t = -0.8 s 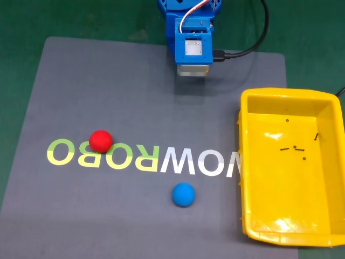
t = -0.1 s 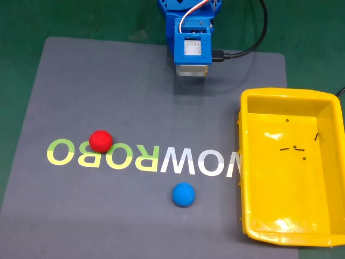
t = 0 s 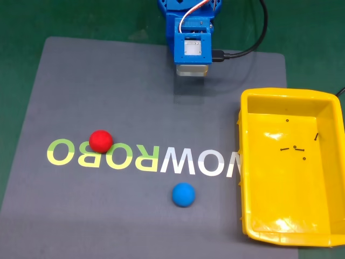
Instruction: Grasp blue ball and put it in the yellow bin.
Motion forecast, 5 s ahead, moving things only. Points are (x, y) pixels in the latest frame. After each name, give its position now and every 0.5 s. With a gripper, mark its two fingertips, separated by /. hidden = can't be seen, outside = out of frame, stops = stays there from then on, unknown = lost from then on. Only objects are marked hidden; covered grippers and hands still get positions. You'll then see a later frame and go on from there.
blue robot gripper: (183, 70)/(191, 70) (177, 84)/(216, 83) (173, 85)/(217, 87) (166, 103)/(211, 106) (158, 133)/(202, 135) (150, 162)/(192, 164) (155, 176)/(196, 179) (161, 186)/(201, 189) (162, 190)/(195, 192) (163, 190)/(189, 193) (173, 186)/(201, 188)

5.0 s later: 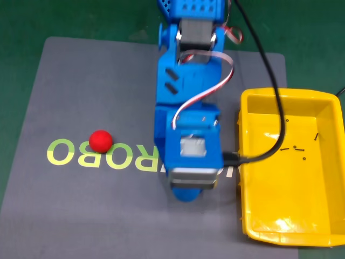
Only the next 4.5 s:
blue ball: (187, 188) (247, 141) (262, 149) (277, 157) (283, 170) (286, 186) stops
small black screw: (285, 149) (285, 149) (286, 147) (287, 145) (296, 151) (306, 160) (309, 161) stops
blue robot gripper: (173, 186)/(201, 188) (233, 147)/(261, 142) (261, 140)/(296, 129) (289, 133)/(331, 116) (280, 122)/(320, 107) (262, 111)/(298, 100) (227, 95)/(251, 89) (189, 78)/(199, 77) (176, 82)/(183, 81) (173, 81)/(180, 80)

